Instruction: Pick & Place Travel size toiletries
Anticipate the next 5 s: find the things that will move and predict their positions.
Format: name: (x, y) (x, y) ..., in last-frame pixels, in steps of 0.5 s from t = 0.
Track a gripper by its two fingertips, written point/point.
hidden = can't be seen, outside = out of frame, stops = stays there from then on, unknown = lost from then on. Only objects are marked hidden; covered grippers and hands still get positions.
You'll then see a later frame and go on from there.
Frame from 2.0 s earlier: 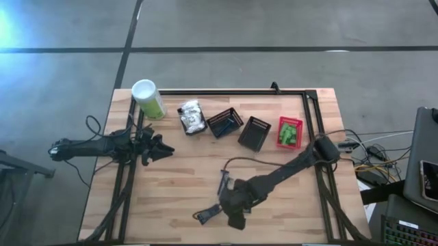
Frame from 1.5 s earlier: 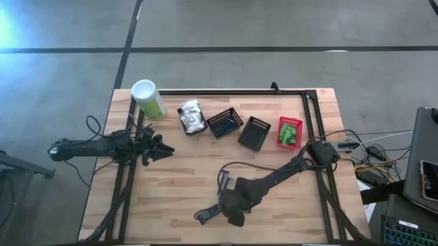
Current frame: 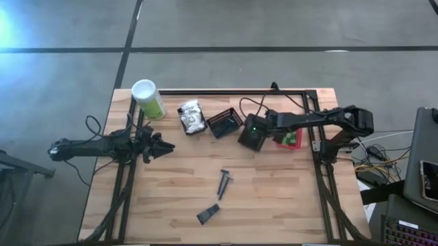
black toiletry tube: (208, 214) (208, 214) (208, 214) (208, 214) (208, 214) (208, 214) (211, 204) (218, 178) (226, 152) (251, 140) hidden
robot's left gripper: (176, 149)/(175, 152) (176, 147)/(175, 148) (175, 154)/(173, 156) (172, 167)/(171, 168) (171, 166)/(172, 168) (171, 166)/(172, 168) (172, 164)/(173, 166) (172, 164)/(173, 166) stops
robot's right gripper: (255, 128)/(258, 129) (240, 131)/(249, 132) (218, 174)/(227, 166) (229, 202)/(233, 189) (223, 214)/(219, 200) (218, 216)/(210, 203) (216, 216)/(211, 206) (214, 213)/(212, 208) (219, 169)/(223, 165) (256, 148)/(261, 148) (253, 137)/(258, 138)

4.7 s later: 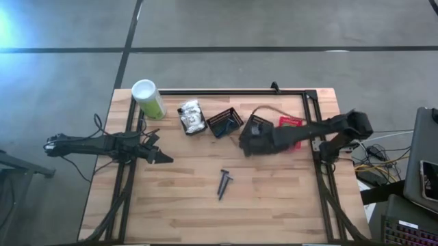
robot's left gripper: (173, 162)/(174, 162) (173, 162)/(174, 162) (173, 162)/(174, 162) (173, 162)/(174, 162) (173, 161)/(175, 161) (177, 155)/(179, 155) (195, 165)/(198, 169) (210, 177)/(214, 183) (218, 175)/(222, 180) (220, 176)/(225, 181) (217, 172)/(220, 177)
robot's right gripper: (253, 142)/(258, 143) (254, 134)/(259, 135) (251, 131)/(260, 132) (220, 126)/(228, 122) (219, 164)/(227, 161) (246, 163)/(257, 161) (264, 159)/(276, 159) (268, 159)/(282, 159) stops

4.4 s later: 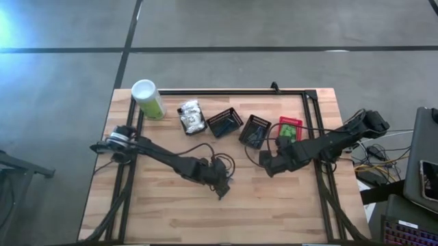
robot's left gripper: (220, 176)/(225, 181) (218, 172)/(221, 178) (217, 173)/(218, 175) (218, 146)/(218, 147) (224, 122)/(224, 123) (228, 115)/(230, 117) (222, 126)/(225, 131) (224, 172)/(227, 179) (223, 184)/(228, 192) (222, 186)/(225, 192) (217, 176)/(217, 177)
robot's right gripper: (267, 157)/(281, 157) (266, 157)/(282, 156) (267, 157)/(280, 156) (263, 150)/(274, 149) (263, 147)/(276, 147) (257, 150)/(271, 150) (256, 153)/(271, 153) (260, 153)/(275, 152) (265, 152)/(281, 151) stops

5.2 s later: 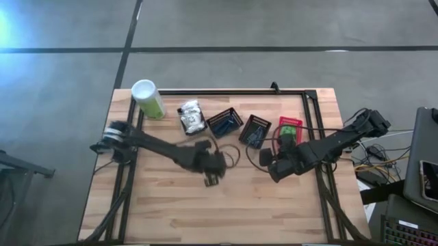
robot's left gripper: (215, 162)/(215, 163) (217, 120)/(218, 121) (224, 121)/(224, 122) (220, 119)/(223, 124) (201, 128)/(204, 134) (179, 142)/(179, 147) (155, 132)/(152, 139) (158, 133)/(156, 141) (163, 137)/(161, 144) (173, 147)/(172, 153) (174, 144)/(172, 151)
robot's right gripper: (264, 153)/(280, 151) (260, 149)/(274, 148) (258, 149)/(272, 150) (255, 151)/(269, 151) (250, 157)/(262, 149) (253, 144)/(253, 136) (283, 139)/(276, 127) (289, 143)/(282, 129) (289, 143)/(280, 131) (297, 142)/(287, 130) (293, 143)/(284, 132)

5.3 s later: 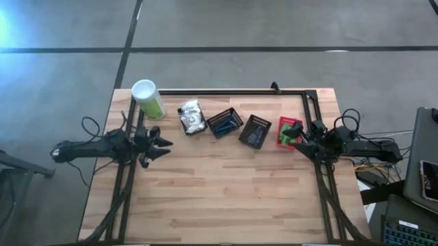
robot's right gripper: (291, 144)/(282, 132) (291, 144)/(282, 132) (290, 145)/(283, 132) (277, 155)/(276, 137) (278, 158)/(274, 142) stops

